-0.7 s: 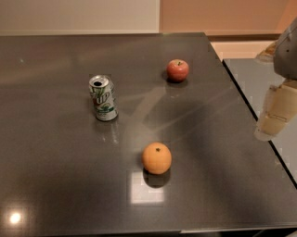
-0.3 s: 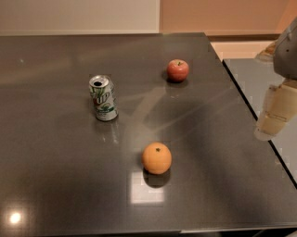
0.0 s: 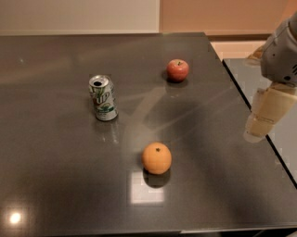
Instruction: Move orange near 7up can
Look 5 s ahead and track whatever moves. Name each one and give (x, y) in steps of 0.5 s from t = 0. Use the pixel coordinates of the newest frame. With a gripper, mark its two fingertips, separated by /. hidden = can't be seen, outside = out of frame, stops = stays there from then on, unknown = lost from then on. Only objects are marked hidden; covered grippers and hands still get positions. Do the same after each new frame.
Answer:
orange: (156, 158) (156, 158) (156, 158) (156, 158) (156, 158) (156, 158) (156, 158) (156, 157) (152, 147) (145, 131) (139, 115)
robot gripper: (244, 62)/(250, 140) (218, 75)/(228, 150) (198, 87)/(213, 161) (181, 99)/(202, 172) (165, 111)/(192, 184) (155, 115)/(184, 188) (150, 122)/(176, 187) (148, 133)/(165, 180) (146, 130)/(156, 164) (140, 115)/(148, 147) (135, 101)/(141, 131)

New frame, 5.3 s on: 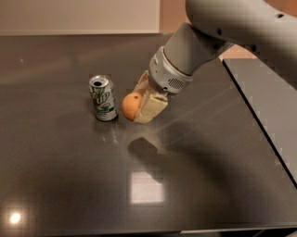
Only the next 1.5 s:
orange: (135, 107) (131, 106) (129, 106) (128, 106)
robot gripper: (132, 94)/(136, 122) (128, 93)/(131, 120) (126, 94)/(129, 120) (126, 95)/(129, 121)

